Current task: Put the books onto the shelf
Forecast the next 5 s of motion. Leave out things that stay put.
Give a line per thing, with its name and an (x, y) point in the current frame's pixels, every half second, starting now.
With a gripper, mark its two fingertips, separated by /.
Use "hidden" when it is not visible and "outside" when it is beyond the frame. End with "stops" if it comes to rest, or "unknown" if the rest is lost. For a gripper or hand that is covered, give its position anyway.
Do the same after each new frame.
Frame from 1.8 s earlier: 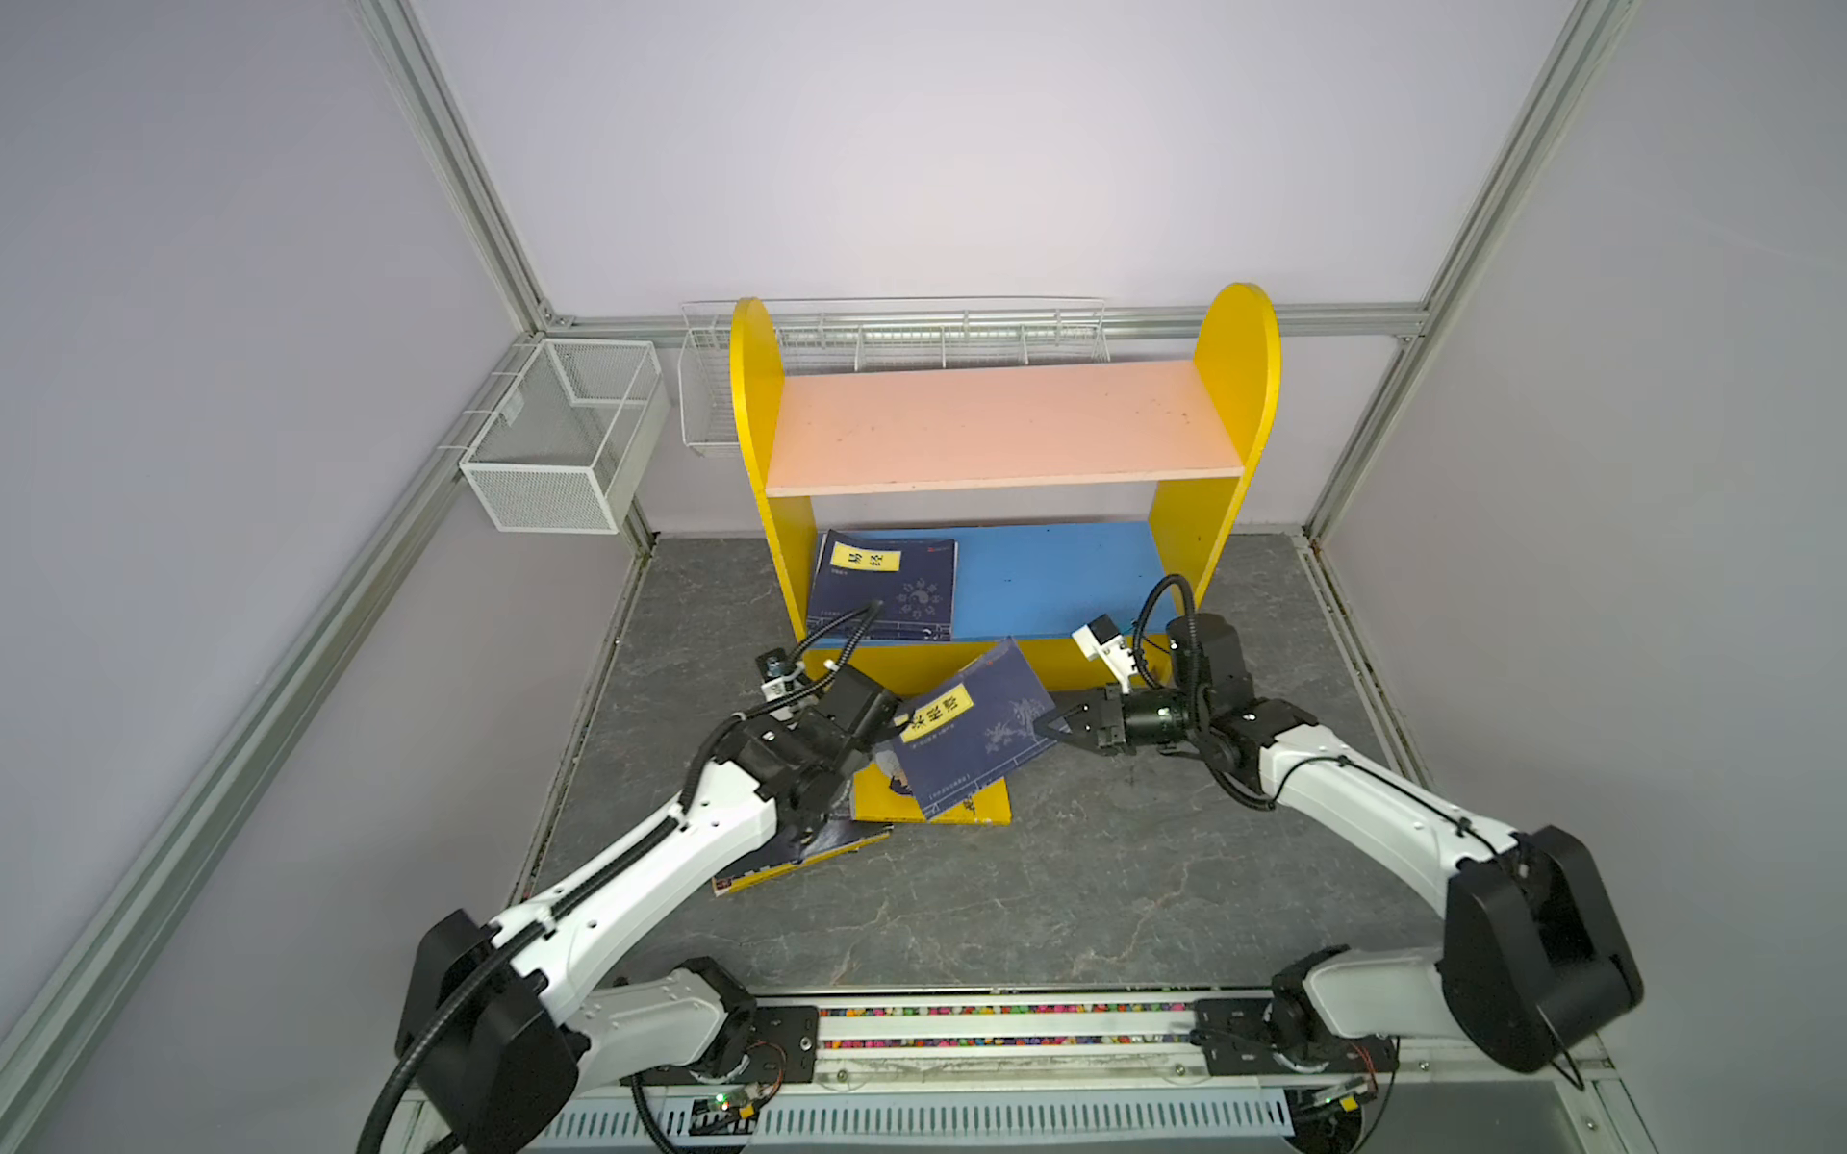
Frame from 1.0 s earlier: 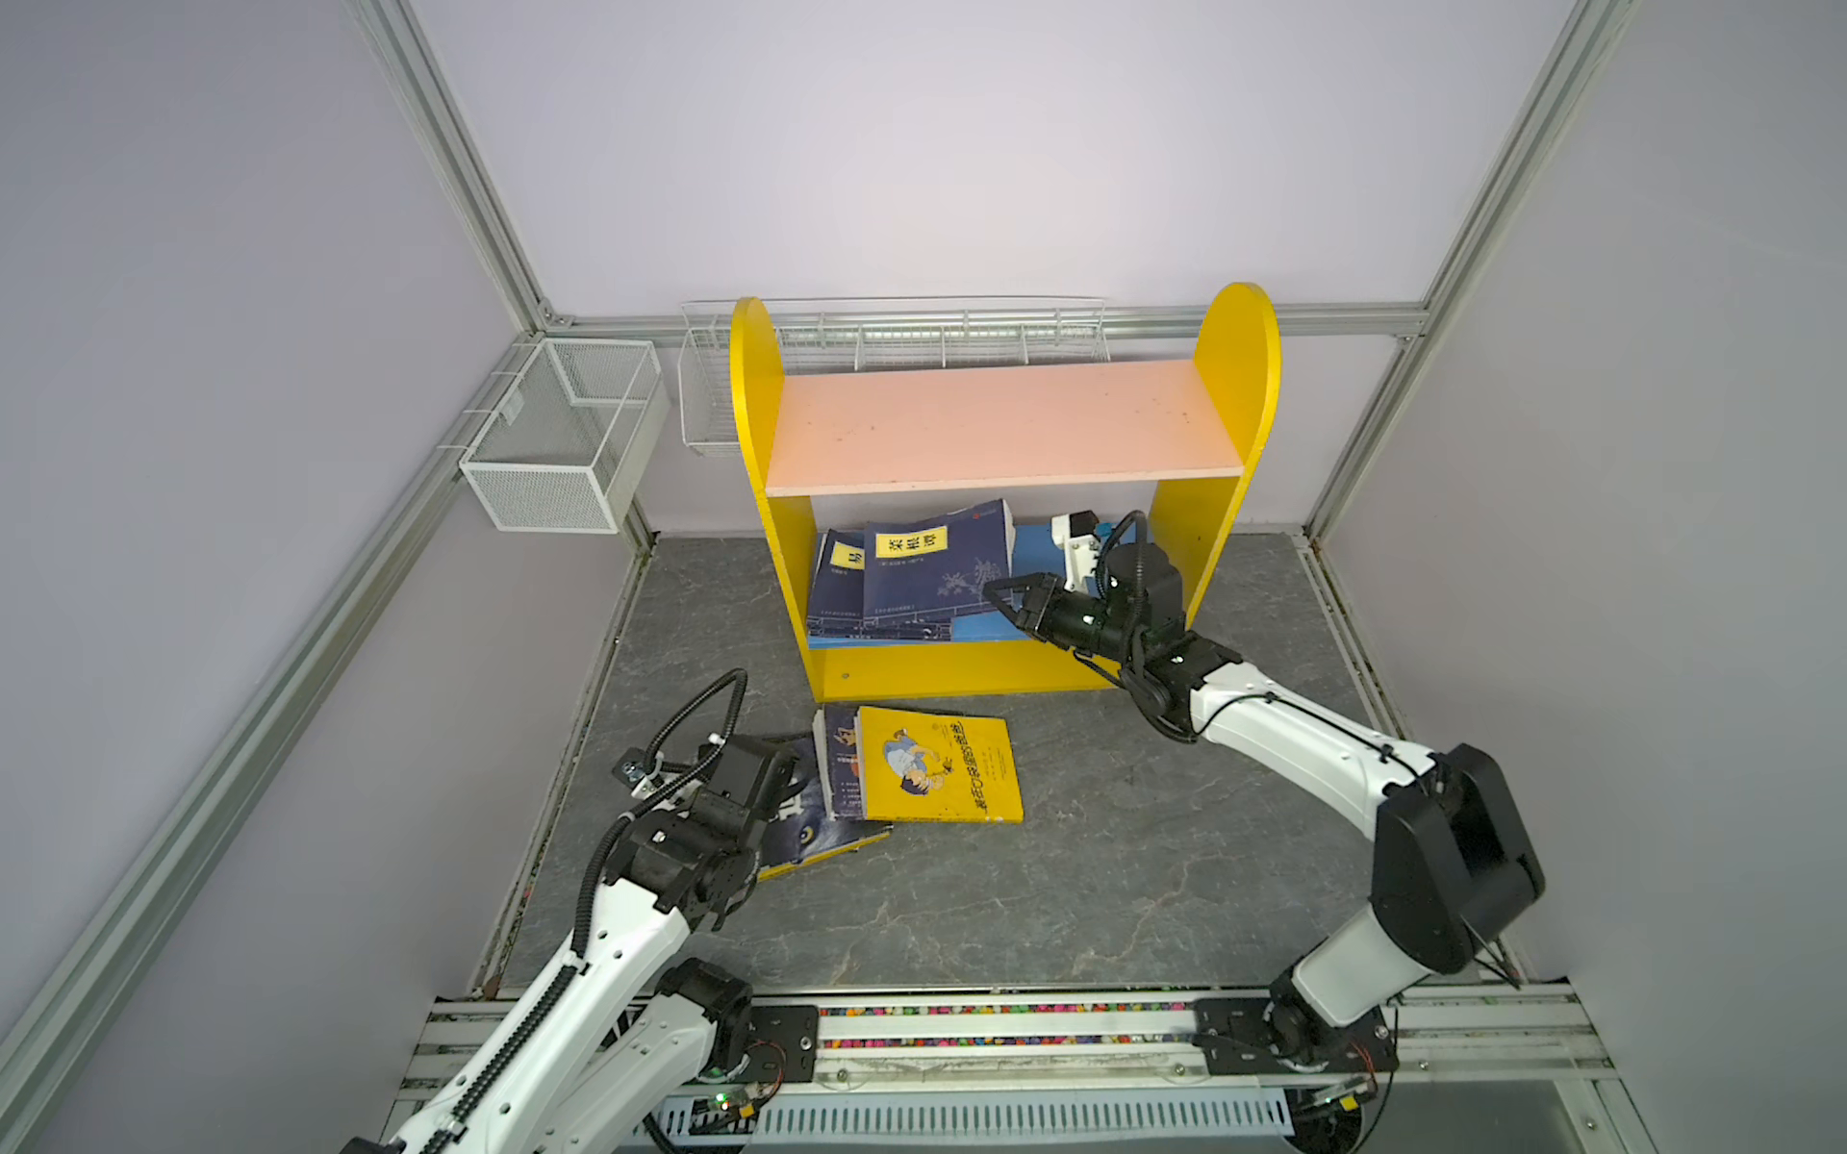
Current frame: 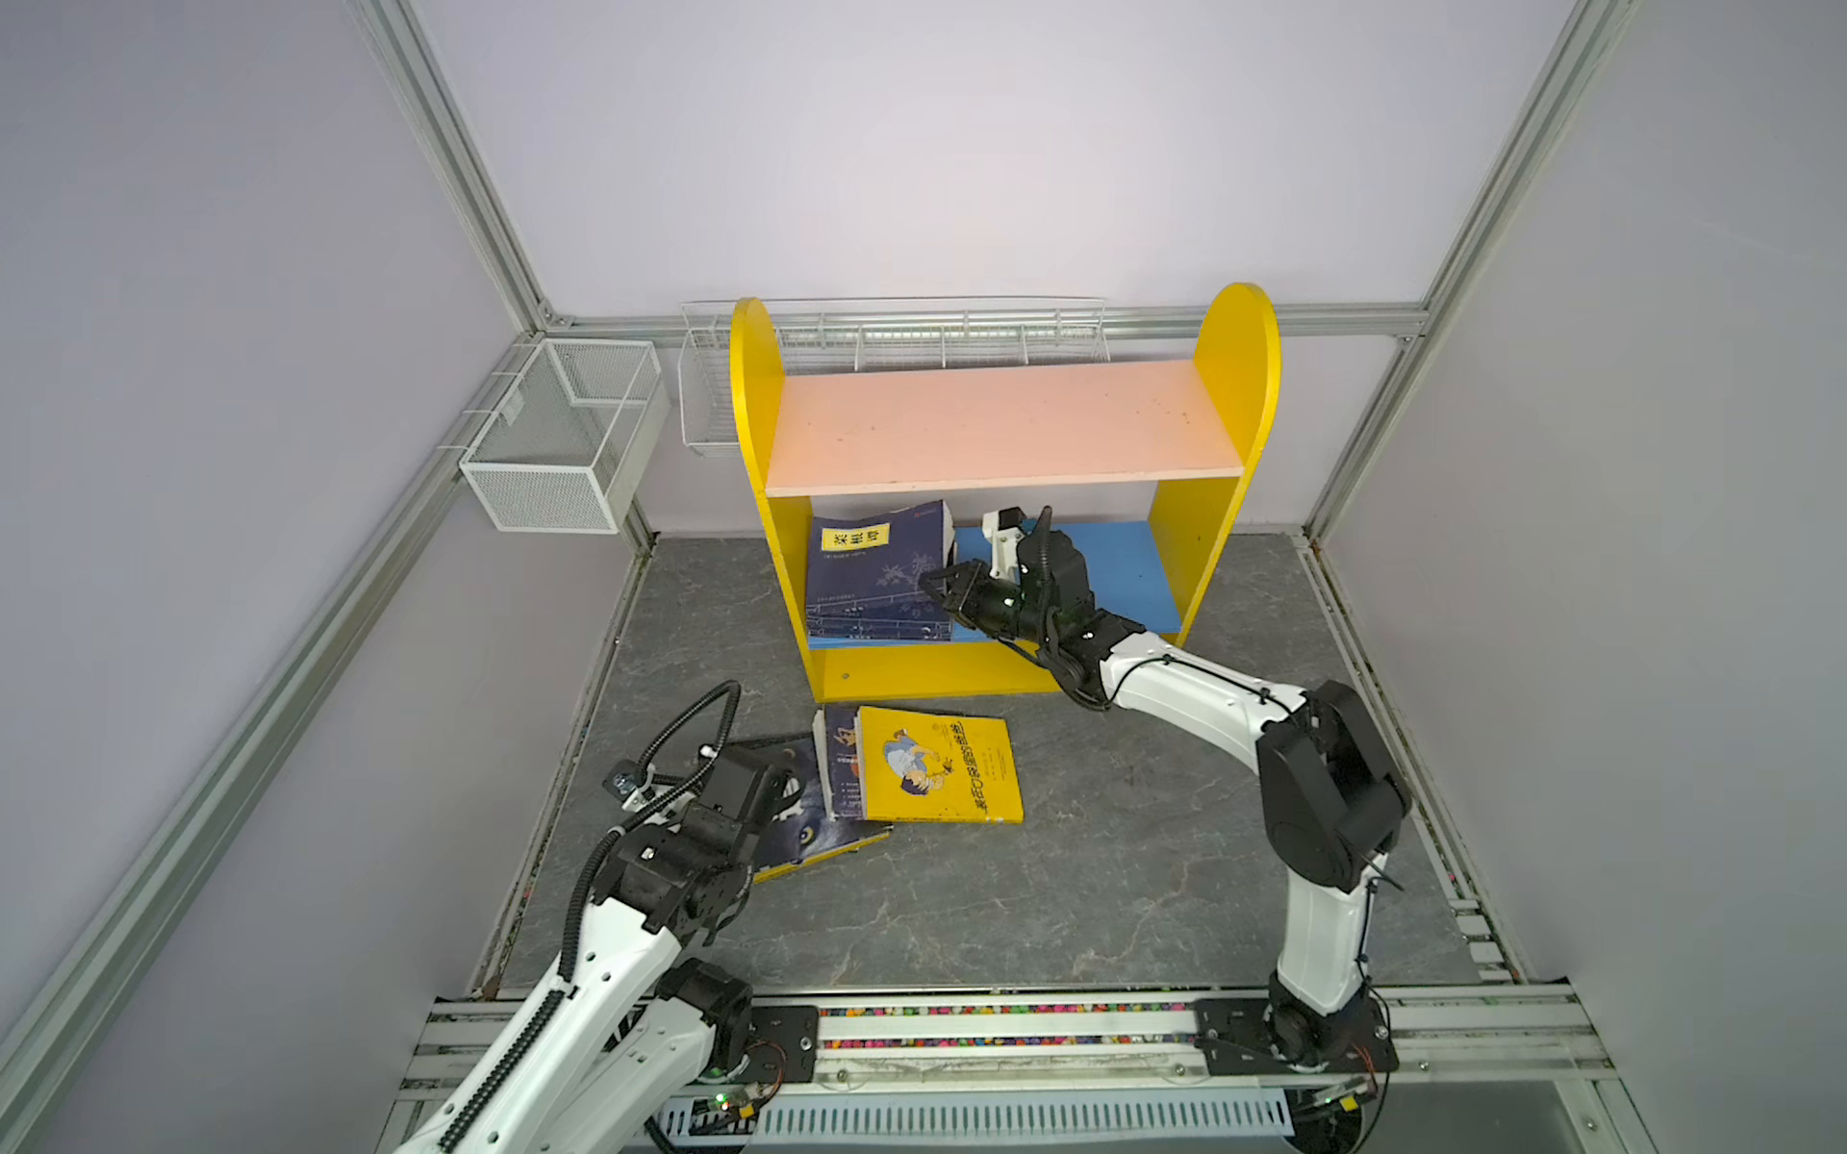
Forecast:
yellow cartoon book: (938, 765) (938, 765) (938, 765) (938, 765) (938, 765) (935, 764) (916, 762) (877, 762) (886, 765) (950, 712) (1039, 612)
robot's left gripper: (683, 850)/(731, 790) (683, 850)/(731, 789) (685, 850)/(733, 789) (720, 811)/(774, 763) (819, 773)/(881, 754) (822, 790)/(879, 775) (816, 797)/(871, 778) (807, 791)/(825, 781) (807, 783)/(814, 780) (883, 719)/(889, 718) (976, 619)/(983, 618)
robot's right gripper: (920, 579)/(923, 582) (911, 588)/(928, 597) (921, 598)/(962, 612) (973, 631)/(1015, 634) (996, 785)/(1032, 776) (982, 788)/(1014, 784) (958, 787)/(986, 781) (928, 788)/(955, 776) (944, 746)/(970, 735) (1104, 627)/(1137, 634) (1188, 622)/(1228, 635)

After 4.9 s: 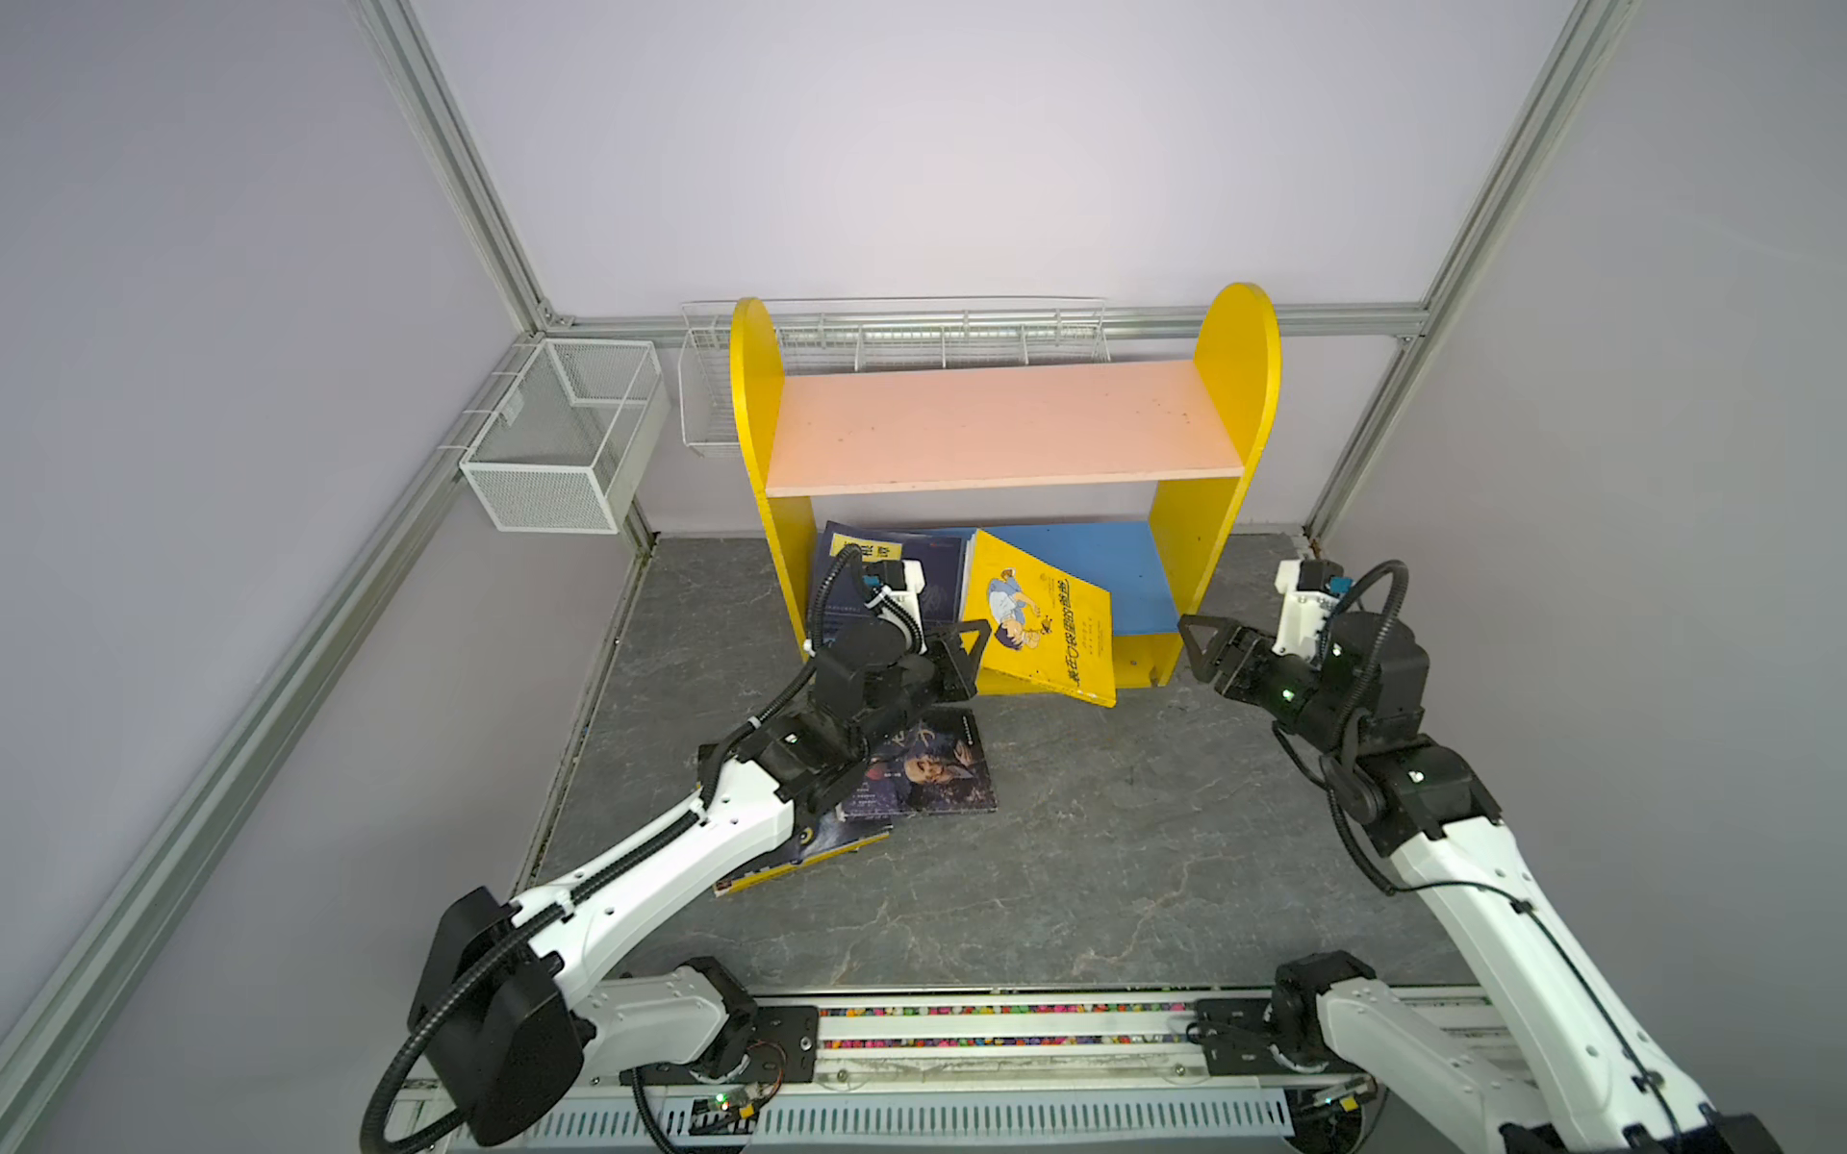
yellow cartoon book: (1036, 617) (1059, 578) (1088, 564) (1100, 573) stops
robot's left gripper: (977, 627)/(983, 625) (1005, 588)/(1011, 586) (1047, 572)/(1053, 570) (1057, 577)/(1077, 568) (1040, 594)/(1105, 571) (1022, 603)/(1092, 582) (1026, 613)/(1096, 597) (1013, 605)/(1087, 598) (902, 679)/(987, 671) (816, 837)/(881, 804) (861, 805)/(877, 793)
robot's right gripper: (1181, 620)/(1221, 633) (1215, 650)/(1259, 663) (1225, 662)/(1275, 676) (1226, 663)/(1277, 677) (1221, 665)/(1272, 678) (1214, 667)/(1264, 680) (1211, 668)/(1261, 682) (1209, 669)/(1259, 682) (1102, 702)/(1150, 695) (1078, 699)/(1125, 691) (1075, 701)/(1123, 692)

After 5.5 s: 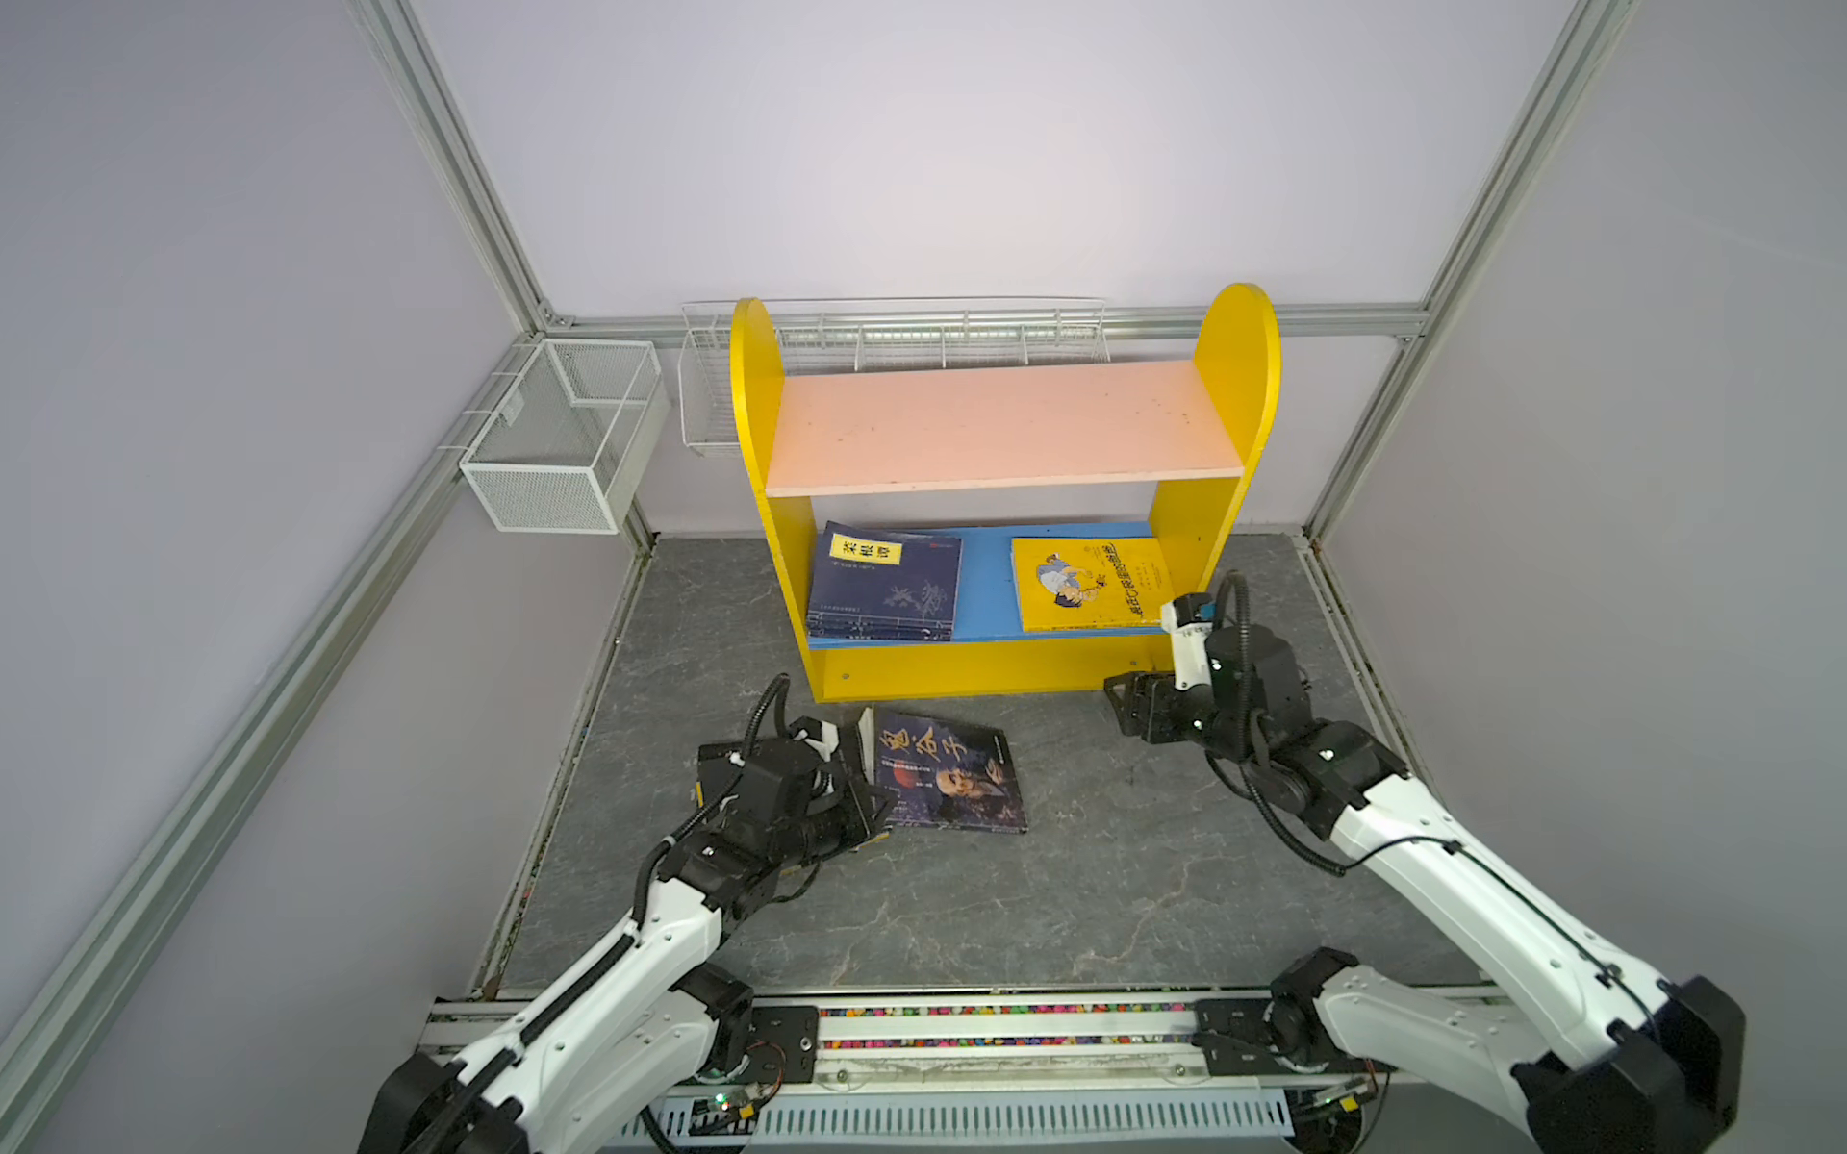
dark purple book with gold lettering: (944, 770) (1030, 661) (1082, 586) (1108, 553) (1105, 561) (1104, 570) (1099, 577) stops
robot's left gripper: (886, 801)/(891, 798) (940, 692)/(945, 691) (1022, 618)/(1028, 616) (1058, 586)/(1064, 584) (1055, 591)/(1061, 588) (1049, 597)/(1089, 582) (1036, 597)/(1101, 579) (1017, 608)/(1088, 595) (902, 625)/(979, 602) (694, 808)/(752, 744) (720, 848)/(777, 785)
robot's right gripper: (1107, 683)/(1159, 680) (1204, 670)/(1254, 689) (1200, 673)/(1248, 692) (1202, 681)/(1252, 699) (1201, 683)/(1251, 701) (1201, 684)/(1251, 702) (1200, 684)/(1250, 702) (1189, 682)/(1227, 695) (1115, 650)/(1127, 654) (1091, 638)/(1102, 642) (1102, 632)/(1115, 636)

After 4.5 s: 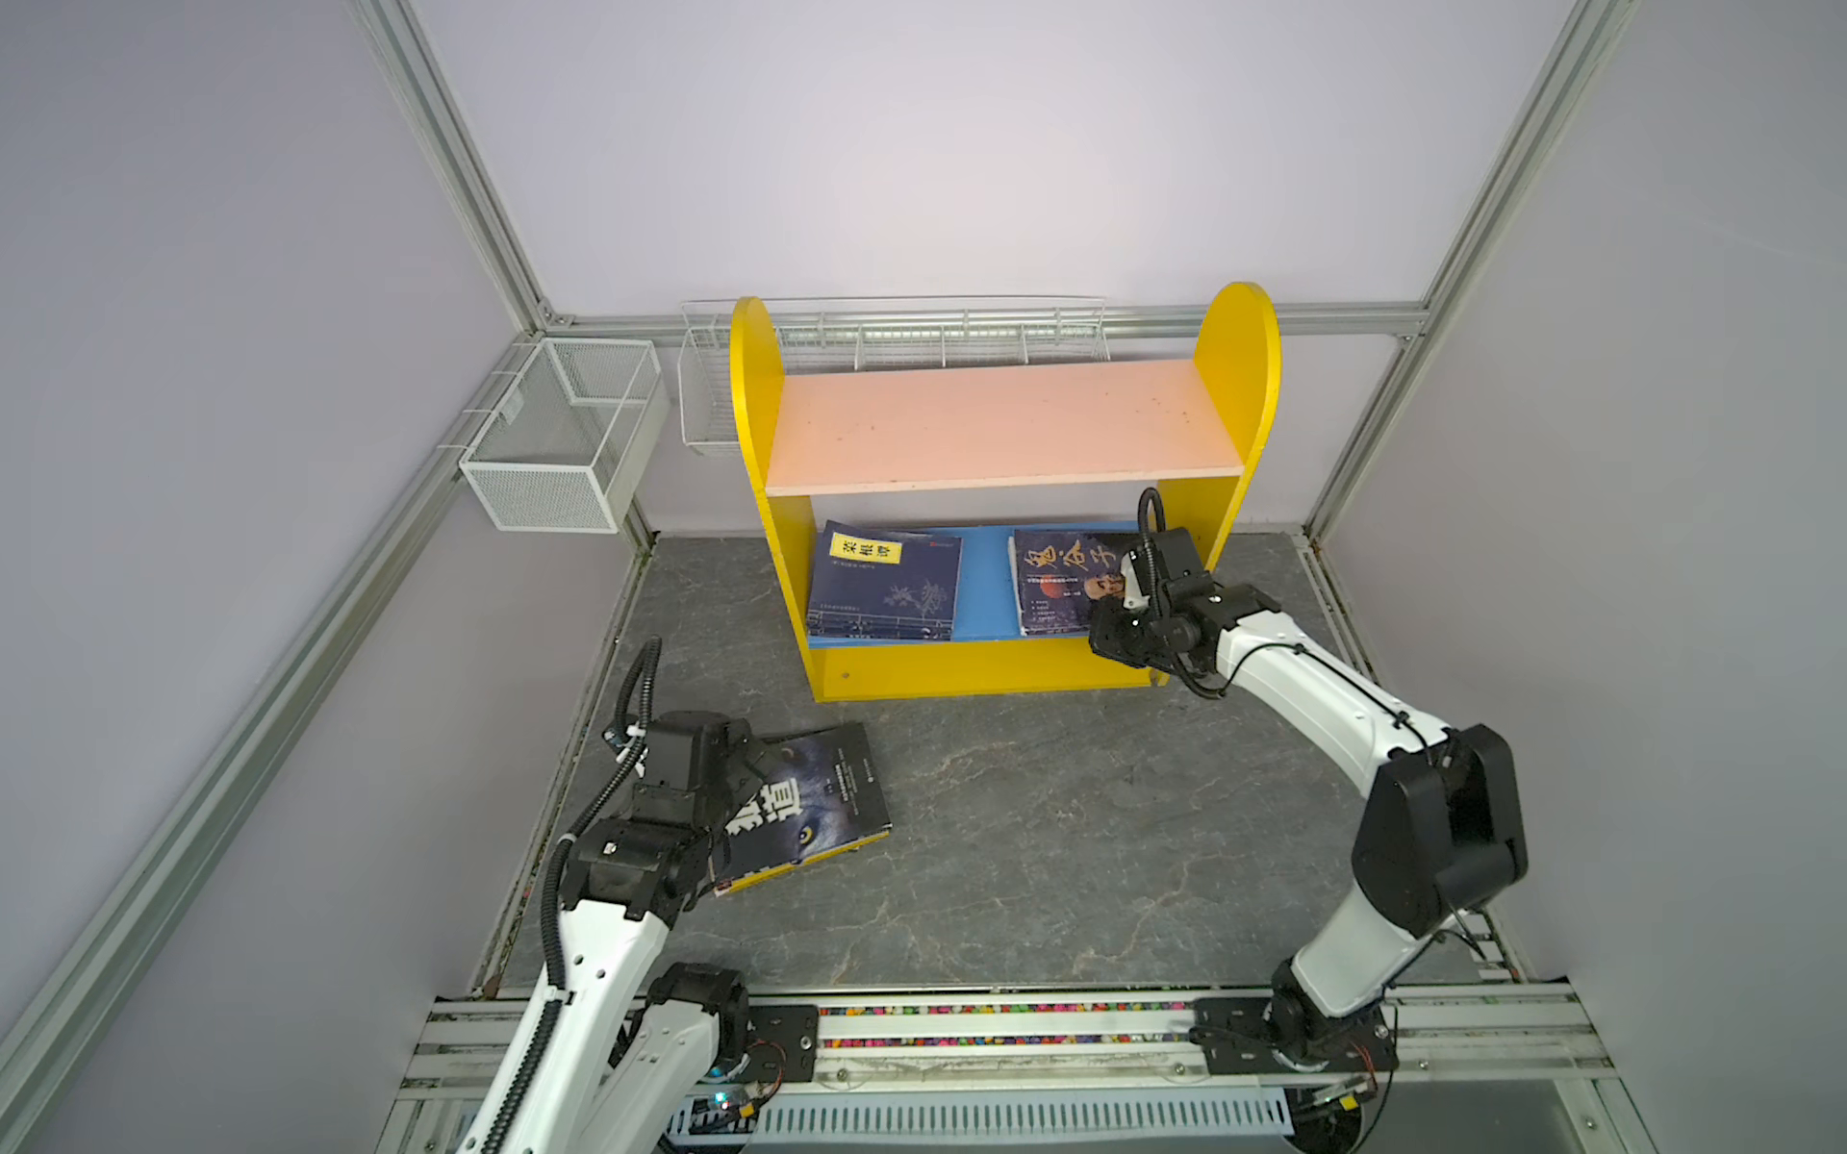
black wolf book with white characters: (797, 802) (797, 802) (797, 802) (797, 802) (798, 795) (809, 781) (824, 765) (921, 645) (923, 630) (929, 637) (972, 621)
robot's left gripper: (694, 808)/(752, 744) (720, 848)/(777, 785) (713, 862)/(771, 798) (706, 871)/(765, 810) (729, 871)/(780, 821) (751, 862)/(799, 819) (739, 851)/(787, 796) (811, 747)/(835, 695) (849, 701)/(860, 673) (858, 685)/(860, 681) (911, 693)/(915, 690)
robot's right gripper: (1091, 638)/(1102, 642) (1102, 632)/(1115, 636) (1121, 628)/(1141, 633) (963, 757)/(996, 735) (894, 795)/(919, 778) (890, 794)/(900, 788) (904, 788)/(907, 785) (1004, 689)/(1007, 687) (1006, 678)/(1008, 677) (1007, 686)/(1010, 685) (1125, 629)/(1154, 637)

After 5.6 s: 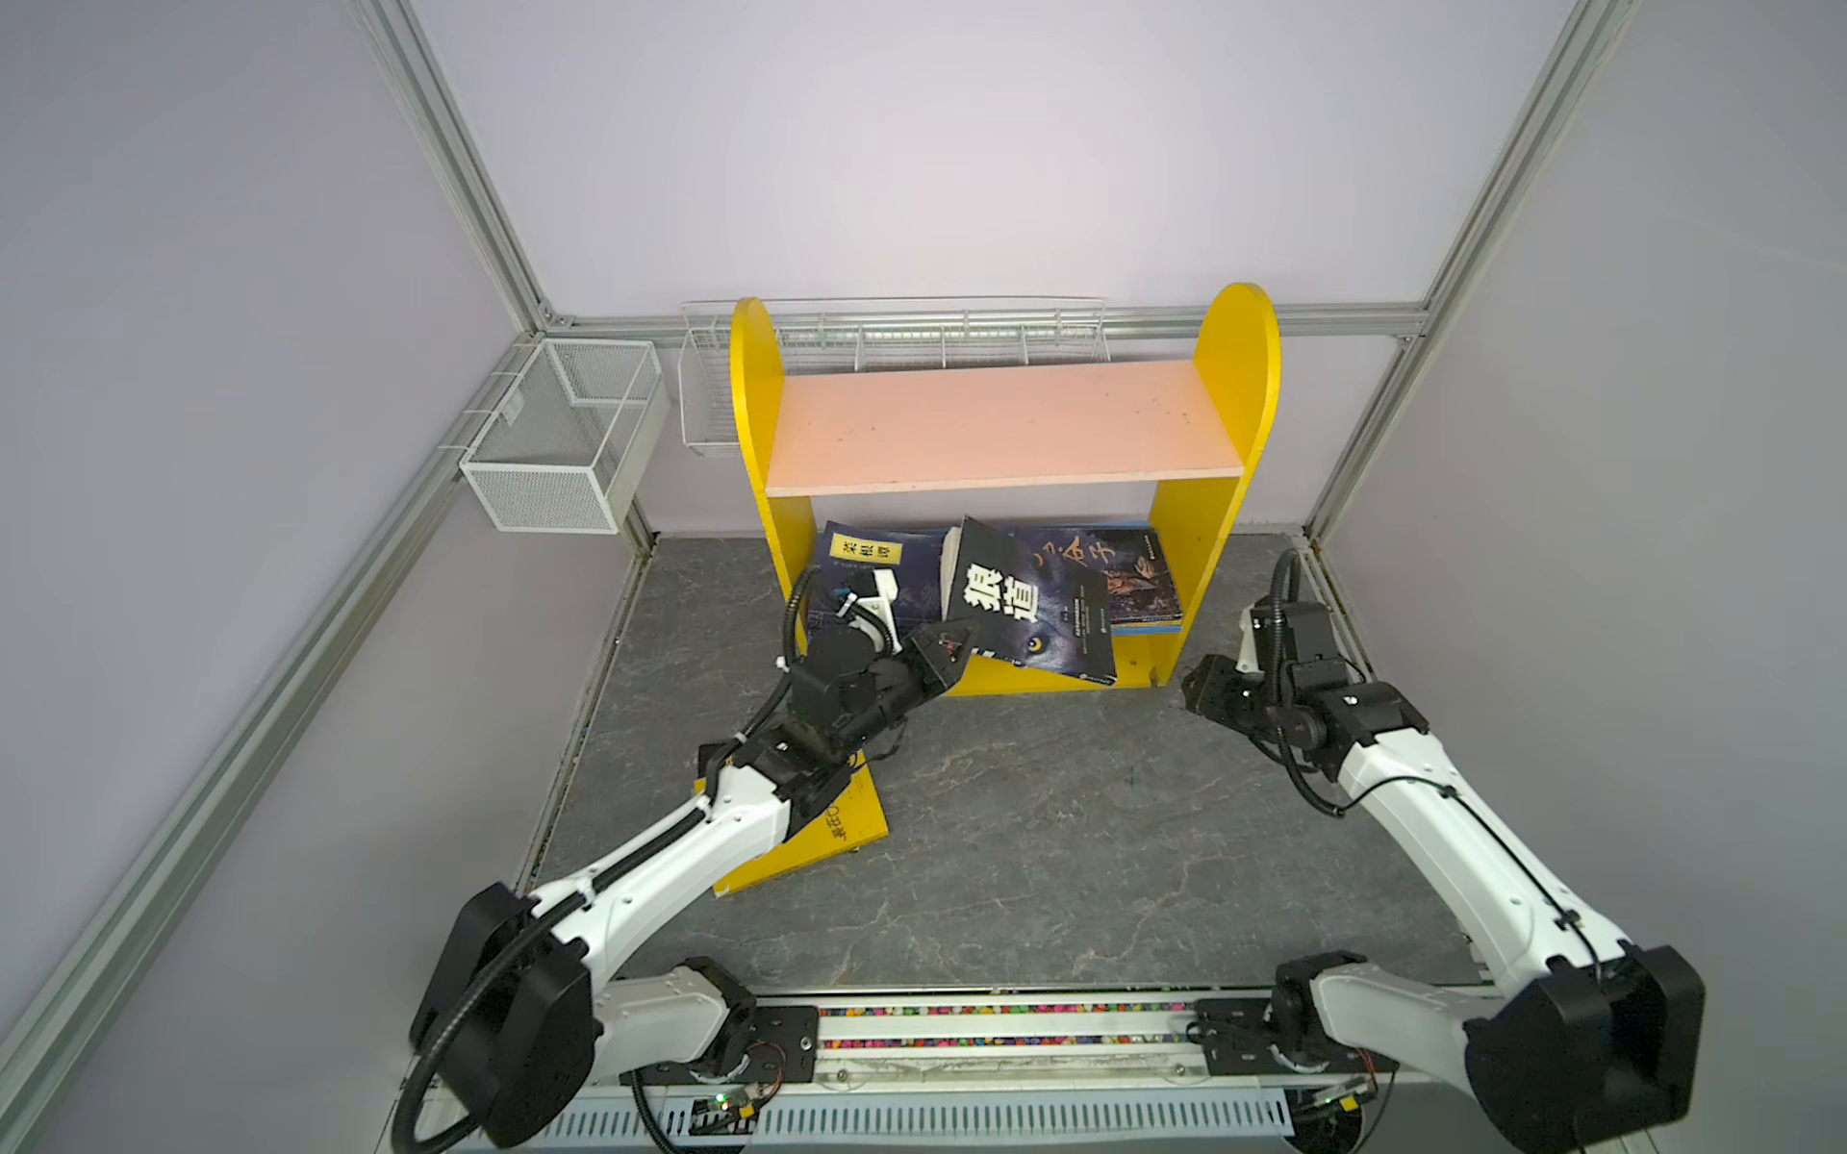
black wolf book with white characters: (1027, 600) (1065, 571) (1092, 555) (1100, 562) stops
robot's left gripper: (970, 628)/(974, 625) (1013, 567)/(1018, 563) (1050, 575)/(1054, 572) (1055, 591)/(1080, 569) (1035, 590)/(1095, 556) (1009, 608)/(1074, 581) (1021, 612)/(1074, 593) (1022, 607)/(1079, 589) (930, 623)/(998, 602) (715, 840)/(774, 785) (700, 886)/(755, 827)
robot's right gripper: (1186, 683)/(1218, 696) (1203, 674)/(1236, 689) (1207, 671)/(1240, 686) (1208, 671)/(1241, 686) (1204, 671)/(1236, 686) (1201, 672)/(1232, 687) (1200, 672)/(1231, 686) (1190, 666)/(1220, 680) (1129, 672)/(1159, 677) (927, 799)/(948, 773) (873, 824)/(892, 800)

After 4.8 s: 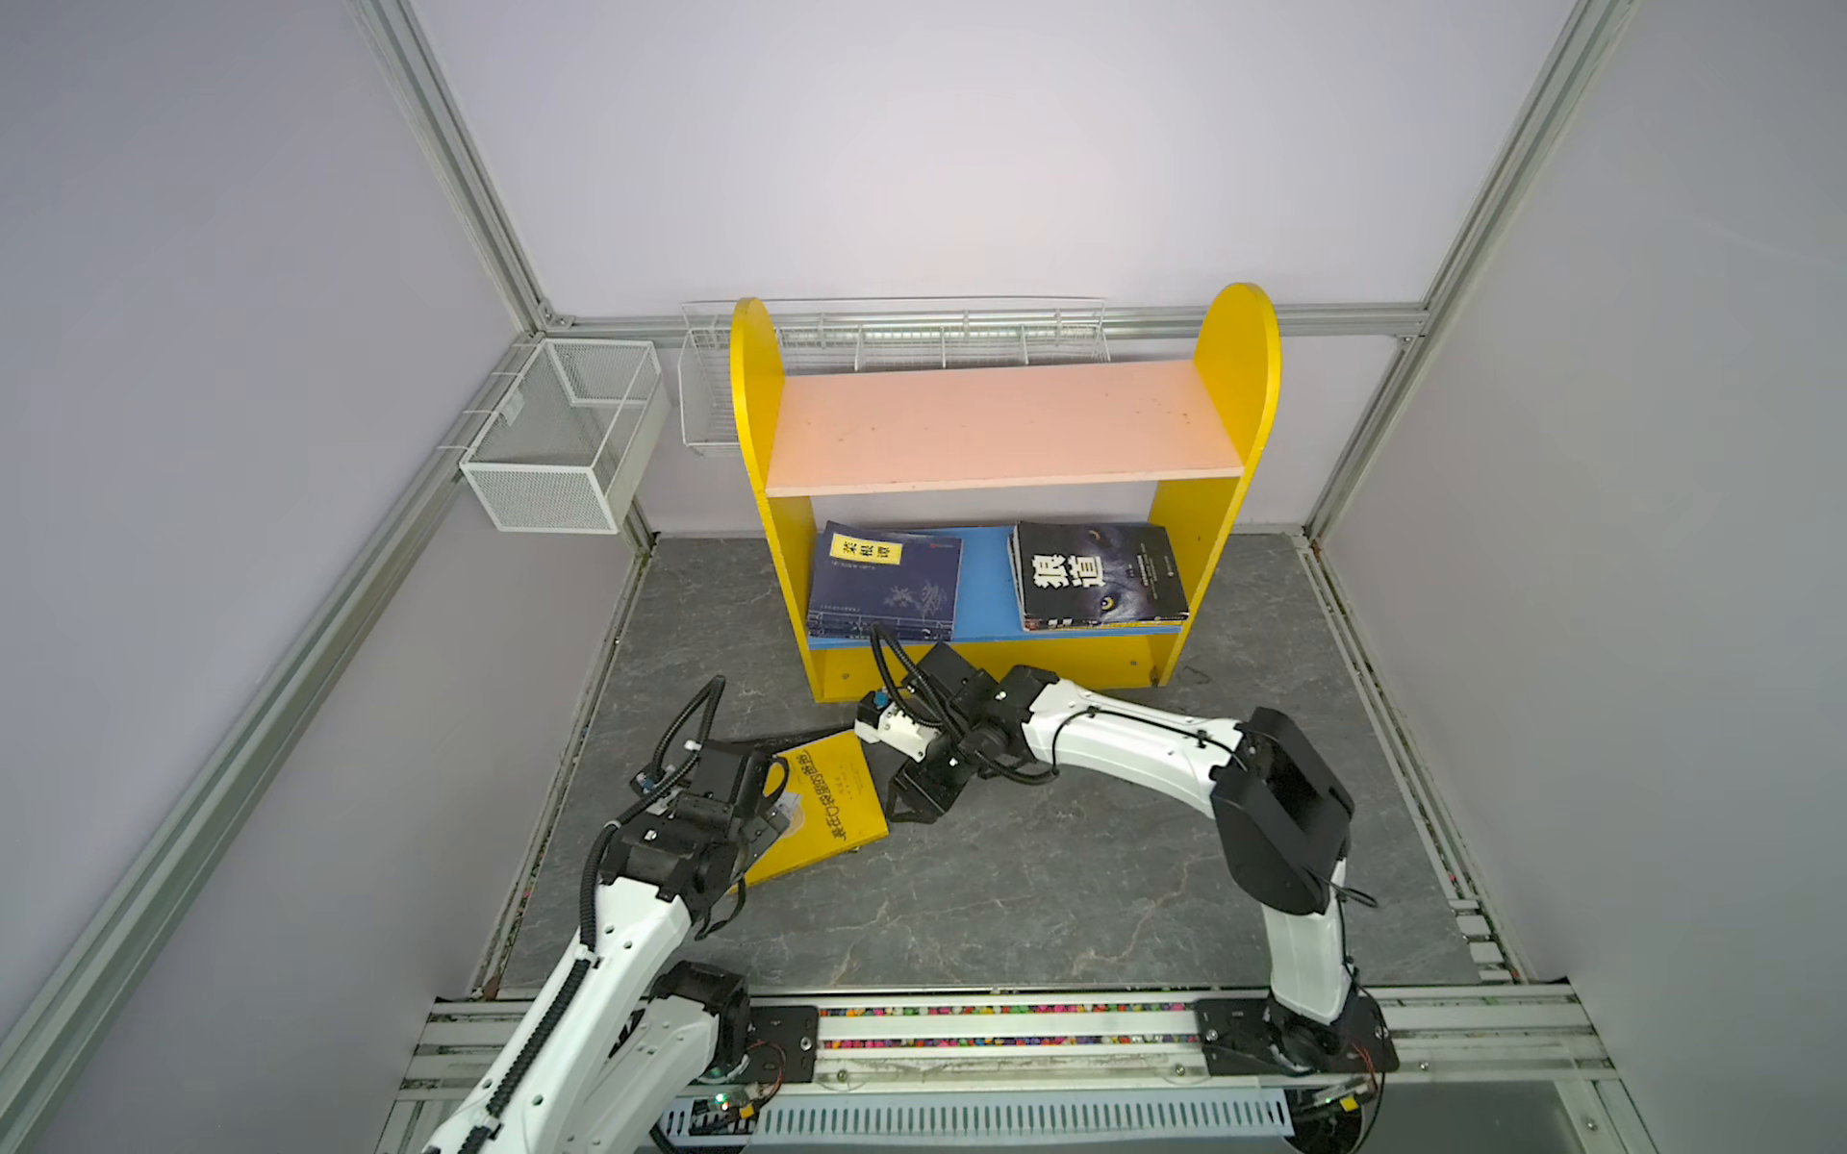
yellow cartoon book: (797, 811) (788, 808) (805, 798) (815, 787) (819, 785) (822, 783) (820, 774) (817, 760) (828, 768) (841, 778) (863, 773)
robot's left gripper: (701, 878)/(757, 819) (705, 894)/(759, 837) (719, 892)/(761, 849) (733, 875)/(771, 836) (737, 869)/(774, 830) (738, 868)/(775, 830) (741, 864)/(777, 826) (741, 858)/(775, 823) (736, 857)/(775, 819) (724, 801)/(762, 758) (774, 765)/(803, 727)
robot's right gripper: (889, 817)/(908, 792) (860, 838)/(880, 817) (856, 831)/(878, 810) (881, 785)/(907, 772) (878, 835)/(907, 816) (872, 836)/(897, 820) (870, 802)/(892, 791) (875, 778)/(884, 775) (871, 768)/(878, 766) (905, 757)/(909, 752) (942, 748)/(947, 741)

